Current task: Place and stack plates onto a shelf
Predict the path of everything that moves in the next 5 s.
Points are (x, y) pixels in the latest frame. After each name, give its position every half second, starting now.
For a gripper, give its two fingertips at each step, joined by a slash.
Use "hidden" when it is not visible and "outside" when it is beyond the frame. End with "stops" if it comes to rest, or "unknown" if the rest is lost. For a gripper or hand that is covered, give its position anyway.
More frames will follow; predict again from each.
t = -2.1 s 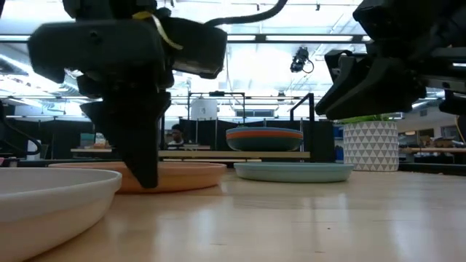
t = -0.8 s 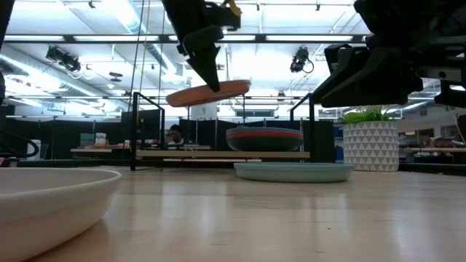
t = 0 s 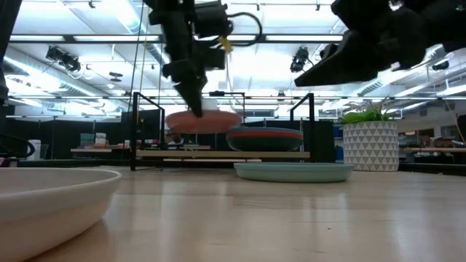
orange plate: (203, 122) (190, 115) (182, 129) (182, 140) (188, 140) (188, 142) stops
robot's left gripper: (200, 118)/(200, 118) (186, 112)/(186, 112) (181, 129)/(181, 129) (179, 137)/(179, 138) (186, 135)/(185, 135) (189, 134)/(188, 134) (194, 131)/(192, 134) (190, 139)/(188, 143) (190, 140)/(187, 142) (218, 120)/(213, 121) (248, 159)/(240, 166)
robot's right gripper: (300, 82)/(296, 83) (283, 76)/(281, 78) (277, 89)/(276, 90) (276, 86)/(275, 87) (276, 86)/(275, 86) (276, 86)/(275, 87) (278, 97)/(276, 96) (279, 100)/(277, 99) (280, 101)/(278, 100) (281, 104)/(279, 103) (300, 89)/(295, 89)

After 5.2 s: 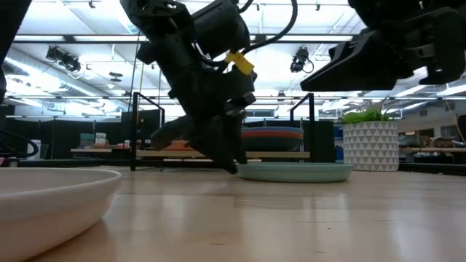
pale green plate: (293, 172) (268, 153) (241, 121) (215, 113) (195, 128) (191, 135) (189, 140) stops
robot's left gripper: (246, 165)/(237, 172) (233, 174)/(233, 174) (219, 105)/(219, 105) (211, 95)/(211, 95) (191, 125)/(191, 125) (192, 133)/(191, 134) (200, 111)/(200, 112) (192, 103)/(187, 99) (189, 123)/(191, 128) (194, 122)/(198, 126) (193, 124)/(196, 127)
robot's right gripper: (306, 87)/(302, 87) (312, 83)/(307, 83) (312, 83)/(307, 84) (310, 80)/(306, 80) (311, 81)/(306, 82) (311, 81)/(306, 81) (309, 82)/(304, 82) (306, 89)/(302, 89) (292, 78)/(289, 78) (292, 87)/(289, 87) (291, 85)/(288, 85)

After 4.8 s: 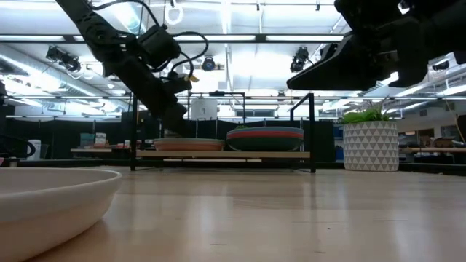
cream plate: (40, 209) (40, 209) (40, 209) (40, 209) (42, 208) (64, 196) (110, 179) (165, 172) stops
robot's left gripper: (187, 131)/(190, 135) (201, 125)/(195, 121) (91, 134)/(75, 115) (64, 150)/(44, 133) (54, 193)/(31, 193) (105, 173)/(105, 173) (177, 160)/(176, 160) (192, 150)/(189, 153) (165, 138)/(152, 132) (191, 120)/(185, 120) (181, 152)/(180, 155)
robot's right gripper: (291, 85)/(288, 85) (295, 95)/(292, 94) (292, 93)/(289, 92) (272, 89)/(270, 87) (267, 84)/(264, 83) (269, 83)/(266, 82) (277, 88)/(273, 88) (279, 90)/(275, 90) (279, 95)/(276, 94) stops

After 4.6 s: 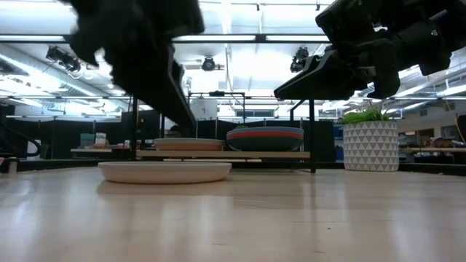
cream plate: (165, 172) (165, 172) (167, 167) (181, 145) (195, 122) (197, 121) (190, 131) (185, 136) (185, 137) stops
robot's left gripper: (193, 128)/(189, 128) (178, 158)/(176, 161) (169, 180)/(166, 185) (180, 118)/(180, 118) (207, 92)/(207, 92) (209, 117)/(209, 117) (198, 128)/(198, 128) (198, 129)/(199, 130) (197, 123)/(199, 126) (184, 127)/(185, 131) (191, 112)/(191, 116)
robot's right gripper: (279, 95)/(276, 94) (279, 94)/(276, 94) (279, 94)/(276, 93) (279, 92)/(275, 92) (280, 93)/(276, 93) (283, 94)/(279, 94) (290, 93)/(286, 93) stops

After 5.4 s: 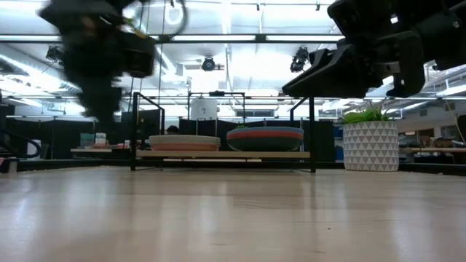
magenta plate: hidden (1, 162) (1, 162) (2, 162) (11, 153) (80, 105) (210, 100) (244, 114) (254, 122) (264, 130) (264, 130)
robot's left gripper: (113, 132)/(112, 124) (2, 111)/(1, 95) outside outside outside (70, 71)/(69, 71) (196, 102)/(195, 103) (239, 114)/(238, 114) (243, 124)/(243, 125) (254, 104)/(251, 108) (222, 121)/(221, 120)
robot's right gripper: (289, 92)/(284, 91) (294, 104)/(288, 101) (286, 94)/(279, 92) (277, 86)/(271, 84) (273, 71)/(267, 70) (281, 81)/(273, 82) (319, 101)/(307, 102) (359, 96)/(345, 99) (381, 91)/(365, 94) (381, 96)/(366, 99) (383, 107)/(368, 109)

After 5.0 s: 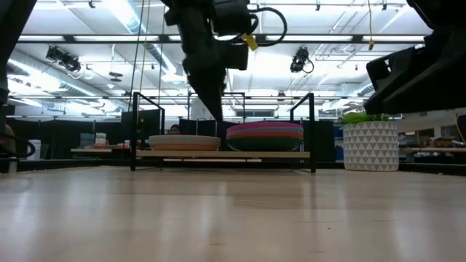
robot's left gripper: (222, 121)/(221, 120) (215, 114)/(210, 112) (194, 121)/(192, 123) (178, 85)/(177, 86) (160, 95)/(157, 95) (143, 114)/(139, 114) (159, 104)/(157, 105) (158, 103)/(155, 103) (152, 110)/(149, 110) (155, 105)/(152, 106) (167, 75)/(164, 75)
robot's right gripper: (383, 107)/(368, 109) (380, 123)/(365, 119) (328, 142)/(322, 140) (354, 139)/(348, 140) outside/(464, 141) outside (381, 143)/(373, 143) outside outside outside (384, 168)/(373, 164)

